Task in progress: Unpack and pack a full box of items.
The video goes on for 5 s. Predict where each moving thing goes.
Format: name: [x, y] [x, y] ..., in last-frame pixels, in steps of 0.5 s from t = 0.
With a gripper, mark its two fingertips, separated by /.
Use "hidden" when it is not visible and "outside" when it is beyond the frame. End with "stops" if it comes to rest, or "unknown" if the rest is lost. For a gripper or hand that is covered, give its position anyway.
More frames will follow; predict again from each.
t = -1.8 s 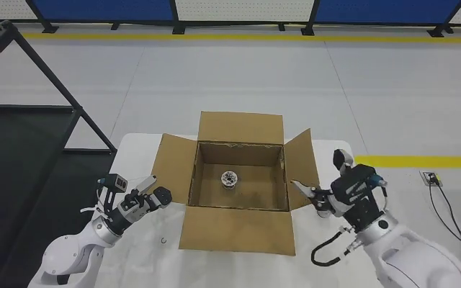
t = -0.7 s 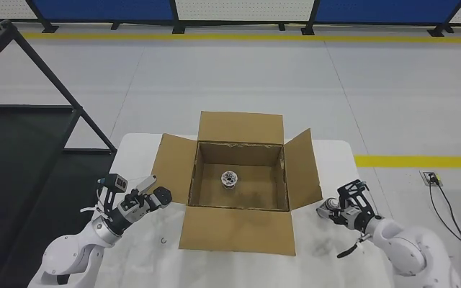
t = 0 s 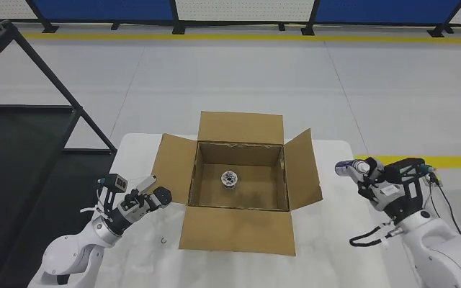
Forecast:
small silver bottle: [352, 168] [269, 154] [239, 161] [246, 169] [251, 176] [253, 177] stops
robot's left gripper: [169, 193]/[152, 176] [169, 193]/[152, 176] [169, 193]/[152, 176] [169, 193]/[152, 176] [169, 193]/[152, 176] [169, 193]/[152, 176] [169, 193]/[152, 176] [169, 193]/[152, 176] [151, 187]/[128, 170] [136, 181]/[109, 163] [150, 183]/[127, 165]
robot's right gripper: [348, 165]/[361, 161] [262, 158]/[272, 144] [233, 165]/[240, 156] [244, 169]/[251, 162] [242, 179]/[253, 166] [236, 187]/[259, 158] [238, 195]/[267, 149] [241, 196]/[271, 149] [312, 153]/[329, 136] [317, 147]/[335, 142] [298, 164]/[312, 163]

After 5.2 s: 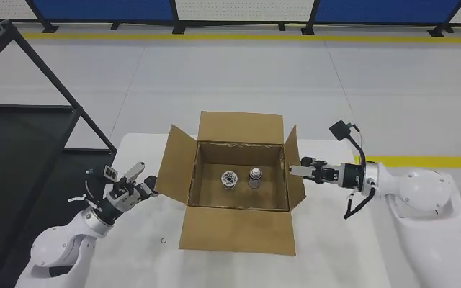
robot's left gripper: [160, 181]/[139, 163] [192, 180]/[180, 158] [194, 180]/[182, 158] [212, 174]/[212, 149] [217, 178]/[221, 153] [220, 179]/[225, 153] [209, 177]/[203, 155] [169, 221]/[153, 204] [168, 233]/[160, 216] [183, 245]/[173, 229] [189, 241]/[177, 225]
robot's right gripper: [290, 170]/[301, 165] [263, 167]/[272, 167] [257, 164]/[269, 167] [244, 160]/[262, 166] [239, 171]/[261, 171] [238, 171]/[261, 172] [245, 159]/[259, 162] [261, 126]/[270, 141] [267, 119]/[275, 137] [285, 105]/[292, 126] [279, 110]/[284, 132]

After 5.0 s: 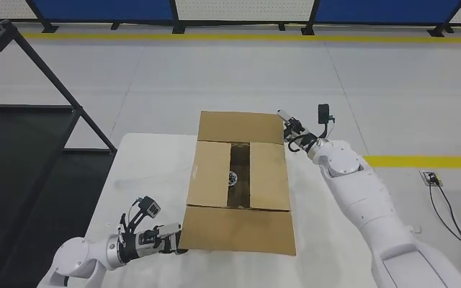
robot's left gripper: [189, 241]/[177, 225] [189, 224]/[170, 209] [187, 196]/[165, 177] [190, 184]/[174, 166] [195, 183]/[184, 163] [197, 181]/[187, 160] [197, 181]/[187, 160] [157, 168]/[127, 145] [150, 186]/[121, 163] [154, 190]/[134, 168] [168, 189]/[152, 167]
robot's right gripper: [279, 110]/[284, 132] [290, 98]/[286, 121] [288, 93]/[284, 113] [273, 107]/[275, 124] [265, 129]/[275, 148] [262, 129]/[270, 156] [261, 136]/[267, 164] [261, 143]/[267, 165] stops

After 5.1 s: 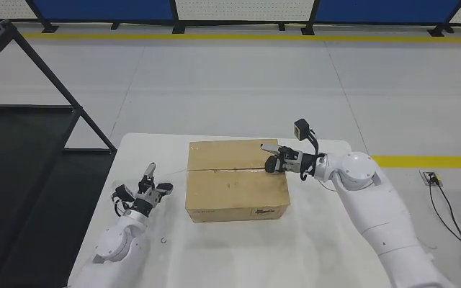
cardboard box: [238, 181] [238, 181] [238, 181] [238, 181] [238, 181] [238, 181] [229, 180] stops
clear tape strip: [153, 180] [150, 176] [142, 167] [141, 163] [142, 166] [143, 168] [135, 165] [134, 169] [133, 170] [131, 168] [132, 154]
robot's left gripper: [168, 185]/[151, 163] [157, 172]/[133, 153] [141, 160]/[108, 144] [137, 147]/[101, 132] [160, 164]/[138, 141] [145, 162]/[120, 141] [133, 157]/[101, 137] [128, 164]/[99, 146] [122, 166]/[92, 147] [114, 160]/[79, 143] [120, 139]/[77, 122]

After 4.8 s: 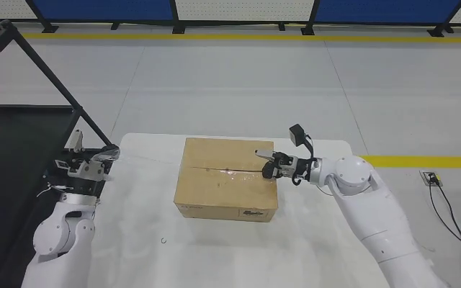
clear tape strip: [130, 160] [135, 145] [164, 143] [180, 146] [197, 148] [211, 150] [216, 150] [220, 149] [227, 152] [232, 158] [233, 162]
robot's left gripper: [115, 147]/[74, 131] [135, 130]/[95, 112] [173, 128]/[150, 107] [196, 131]/[184, 109] [219, 132]/[219, 110] [238, 130]/[245, 110] [247, 129]/[258, 110] [256, 133]/[271, 114] [267, 135]/[288, 118] [278, 137]/[303, 121] [285, 135]/[310, 119]
robot's right gripper: [256, 150]/[265, 170] [258, 151]/[266, 171] [262, 151]/[269, 171] [265, 151]/[272, 172] [263, 153]/[271, 174] [266, 152]/[272, 173] [279, 148]/[281, 170] [291, 150]/[291, 172] [305, 150]/[300, 173] [318, 152]/[309, 175] [322, 151]/[312, 174]

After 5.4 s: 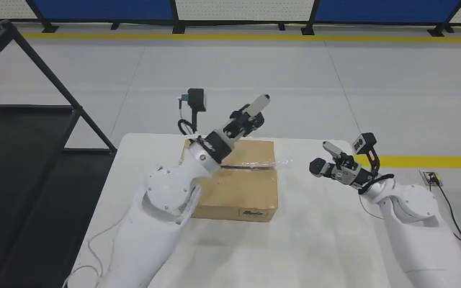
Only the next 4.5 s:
robot's left gripper: [257, 112]/[267, 97] [133, 160]/[103, 149] [145, 185]/[120, 175] [147, 184]/[121, 174] [149, 188]/[123, 177] [149, 186]/[124, 175] [138, 185]/[109, 174] [130, 187]/[98, 177] [131, 193]/[99, 182] [129, 197]/[95, 187]
robot's right gripper: [326, 142]/[311, 164] [314, 142]/[303, 166] [291, 146]/[295, 171] [306, 130]/[295, 153] [257, 143]/[266, 164] [250, 151]/[259, 164] [244, 162]/[246, 164] [234, 166]/[236, 167] [220, 164]/[224, 166] [207, 167]/[208, 167]

